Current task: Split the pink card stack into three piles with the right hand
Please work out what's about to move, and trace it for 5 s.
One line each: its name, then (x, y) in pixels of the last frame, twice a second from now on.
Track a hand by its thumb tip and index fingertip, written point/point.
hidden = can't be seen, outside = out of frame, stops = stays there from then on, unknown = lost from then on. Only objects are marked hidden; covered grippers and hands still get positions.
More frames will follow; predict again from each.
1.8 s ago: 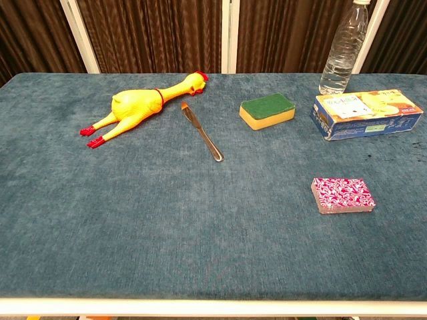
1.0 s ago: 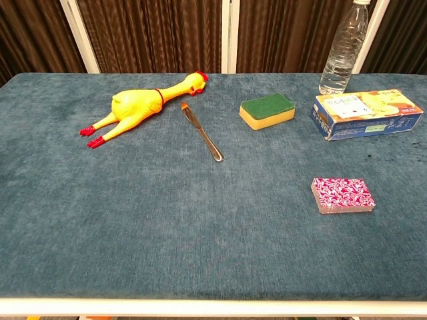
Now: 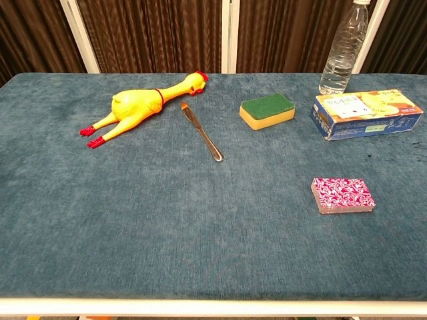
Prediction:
right robot hand: outside outside (419, 207)/(381, 163) (389, 208)/(350, 160) (364, 211)/(324, 162) (357, 214)/(320, 170) (355, 213)/(321, 174) (351, 212)/(318, 175) (348, 211)/(319, 176) (346, 209)/(320, 176) (346, 208)/(322, 176)

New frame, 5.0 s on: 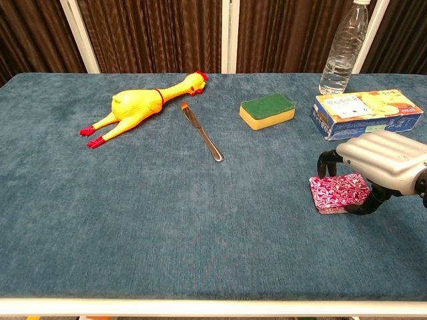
pink patterned card packet: (340, 191) (336, 185) (327, 176) (295, 152) (281, 153) (278, 155) stops
right robot hand: (346, 208)/(322, 176) (342, 202)/(319, 171) (333, 192)/(311, 163) (302, 167)/(281, 141) (287, 167)/(268, 144) (289, 166)/(261, 129) (316, 174)/(281, 129) (352, 192)/(316, 152) (355, 204)/(320, 164) (353, 206)/(320, 168) (352, 210)/(321, 174)

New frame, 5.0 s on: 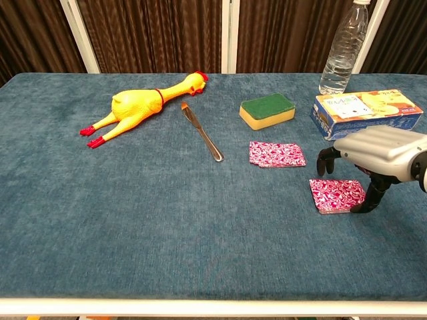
pink patterned card packet: (341, 196) (341, 196) (340, 195) (339, 193) (337, 191) (336, 187) (302, 183) (262, 199) (256, 205) stops
right robot hand: (352, 210)/(321, 174) (350, 213)/(320, 179) (348, 211)/(319, 178) (346, 209)/(319, 177) (343, 207)/(318, 175) (341, 202)/(317, 171) (309, 199)/(283, 166) (269, 215)/(242, 182) (267, 222)/(231, 185) (282, 199)/(239, 148) (410, 156)/(375, 91)

